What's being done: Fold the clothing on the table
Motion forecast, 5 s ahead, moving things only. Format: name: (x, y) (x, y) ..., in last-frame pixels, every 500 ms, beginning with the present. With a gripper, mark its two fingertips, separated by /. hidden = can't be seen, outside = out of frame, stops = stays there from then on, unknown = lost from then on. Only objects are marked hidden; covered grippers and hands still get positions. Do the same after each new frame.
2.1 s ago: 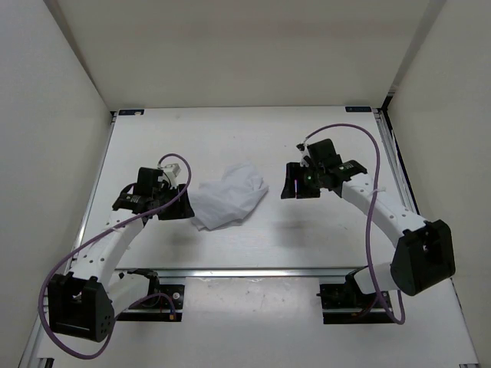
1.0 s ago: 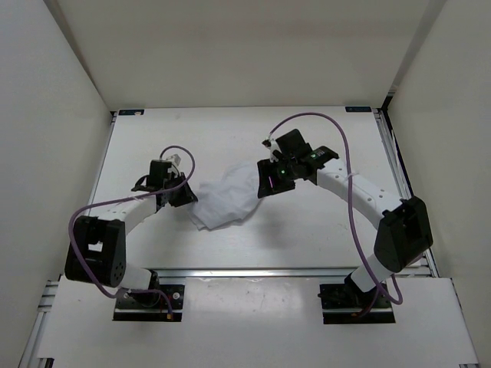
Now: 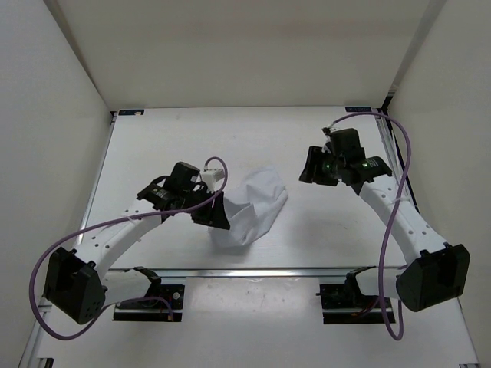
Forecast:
white cloth garment: (249, 209) (247, 209) (245, 210) (244, 210) (241, 207) (238, 205) (241, 197) (243, 172) stops
robot's left gripper: (221, 225)/(230, 227) (200, 227)/(215, 229) (187, 207)/(202, 204) (195, 212)/(210, 211) (192, 217)/(208, 215) (188, 181)/(204, 180) (185, 182)/(200, 181) (182, 187)/(198, 185) (185, 192)/(201, 190) stops
robot's right gripper: (300, 178)/(313, 180) (260, 196)/(272, 195) (248, 209)/(249, 209) (271, 196)/(272, 196) (225, 159)/(228, 160) (232, 194)/(234, 194) (263, 222)/(264, 222) (266, 182)/(275, 180) (247, 193)/(256, 190) (251, 182)/(258, 182) (250, 186)/(250, 186)

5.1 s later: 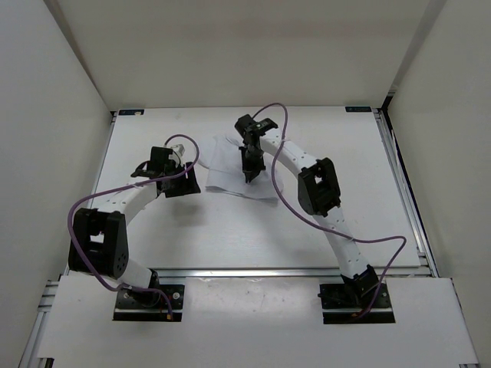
white cloth garment: (242, 170) (239, 170) (229, 163) (228, 156) (245, 161) (229, 139) (213, 118) (211, 131) (254, 165) (286, 181) (287, 182)
robot's left gripper: (184, 193)/(199, 190) (184, 193)/(200, 190) (179, 193)/(194, 189) (179, 195)/(194, 191) (194, 204)/(209, 200) (194, 206)/(209, 203) (186, 206)/(201, 203) (184, 207)/(198, 203) (183, 207)/(199, 203) (197, 198)/(210, 194) (255, 166)/(267, 171)
robot's right gripper: (248, 181)/(248, 181) (252, 156)/(252, 156) (208, 136)/(208, 136) (253, 136)/(253, 136) (299, 162)/(299, 162) (332, 189)/(332, 189) (251, 141)/(251, 141) (255, 93)/(255, 93) (310, 214)/(314, 216) (305, 188)/(313, 190) (313, 197)/(321, 198)

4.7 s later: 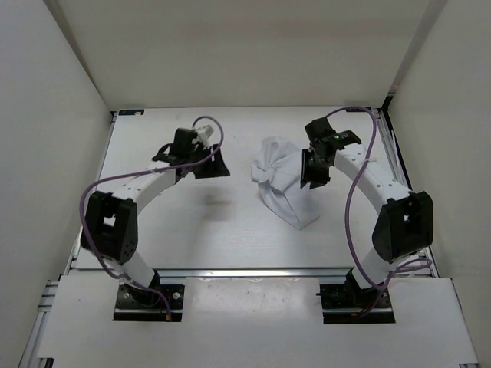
white cloth garment: (286, 181) (288, 182) (288, 183) (277, 181) (271, 183) (265, 187) (263, 188) (260, 186) (264, 198) (265, 207) (265, 207)
robot's left gripper: (216, 175)/(229, 174) (265, 174)/(276, 180) (265, 177)/(270, 180) (262, 173)/(262, 173) (252, 187)/(252, 187) (244, 191)/(244, 191) (242, 193)/(242, 193) (241, 193)/(241, 193) (231, 203)/(231, 203) (234, 219)/(234, 219) (234, 221)/(234, 221)
robot's right gripper: (303, 186)/(310, 187) (326, 197)/(333, 199) (339, 208)/(346, 211) (319, 223)/(327, 226) (295, 216)/(302, 222) (280, 218)/(284, 225) (277, 226)/(281, 233) (275, 221)/(275, 221) (307, 227)/(307, 227) (310, 228)/(315, 234) (307, 236)/(311, 241)

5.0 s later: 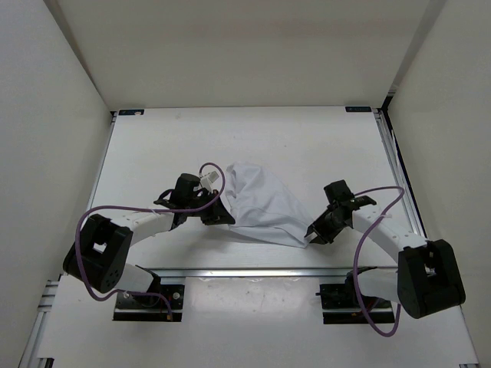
white cloth garment: (265, 207) (265, 207) (265, 198) (267, 206) (274, 213) (276, 215) (276, 215) (276, 215) (276, 215) (276, 215) (268, 200)
robot's left gripper: (234, 221)/(234, 221) (234, 221)/(234, 221) (224, 220)/(231, 214) (222, 226)/(229, 217) (220, 223)/(228, 216) (237, 212)/(245, 209) (234, 220)/(241, 221) (237, 219)/(243, 219) (239, 225)/(245, 224) (245, 226)/(245, 226) (229, 203)/(229, 203)
robot's right gripper: (307, 236)/(311, 241) (307, 242)/(307, 242) (323, 208)/(323, 208) (280, 190)/(280, 190) (322, 239)/(322, 239) (324, 251)/(324, 251) (323, 251)/(323, 251) (324, 252)/(324, 252) (324, 252)/(324, 252) (323, 251)/(323, 251) (323, 234)/(323, 234)

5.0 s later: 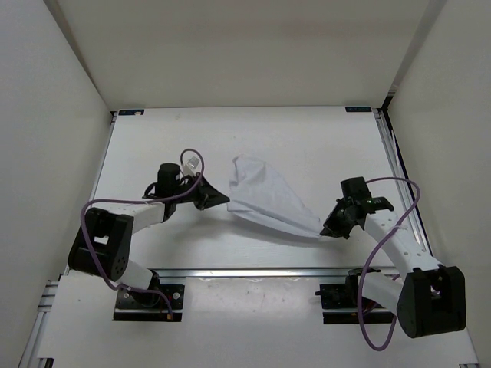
white cloth garment: (268, 199) (261, 216) (260, 217) (261, 217) (266, 214) (266, 211) (262, 214) (260, 214) (260, 214) (259, 208) (258, 198)
robot's left gripper: (229, 199)/(229, 199) (226, 235)/(226, 235) (228, 239)/(228, 239) (225, 234)/(225, 234) (229, 217)/(229, 217) (230, 214)/(230, 214) (225, 211)/(225, 211) (220, 213)/(220, 213) (220, 215)/(220, 215) (220, 216)/(220, 216) (225, 186)/(225, 186)
robot's right gripper: (323, 233)/(323, 233) (320, 240)/(325, 243) (286, 233)/(292, 232) (264, 230)/(272, 221) (267, 232)/(271, 224) (264, 220)/(264, 220) (267, 239)/(269, 236) (296, 247)/(305, 249) (286, 258)/(293, 262) (290, 259)/(290, 259) (312, 203)/(312, 203)

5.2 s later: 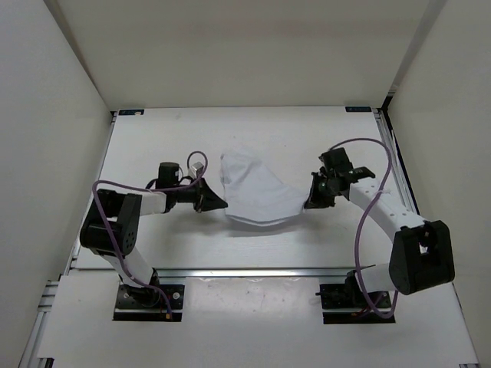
white cloth garment: (258, 192) (261, 192) (265, 200) (268, 201) (272, 184) (276, 168) (279, 172) (281, 171) (282, 172) (277, 171) (261, 170)
robot's left gripper: (227, 204)/(227, 204) (208, 114)/(208, 114) (210, 155)/(210, 155) (218, 168)/(218, 168) (228, 147)/(228, 147) (239, 168)/(239, 168) (247, 192)/(247, 192) (246, 204)/(251, 197) (246, 155)/(246, 155) (256, 182)/(256, 182) (228, 171)/(228, 171)
robot's right gripper: (307, 205)/(307, 205) (312, 121)/(312, 121) (303, 163)/(303, 163) (312, 169)/(312, 169) (308, 139)/(308, 139) (312, 158)/(312, 158) (320, 164)/(320, 164) (330, 164)/(334, 165) (308, 154)/(313, 154) (305, 159)/(308, 160) (307, 161)/(320, 163)

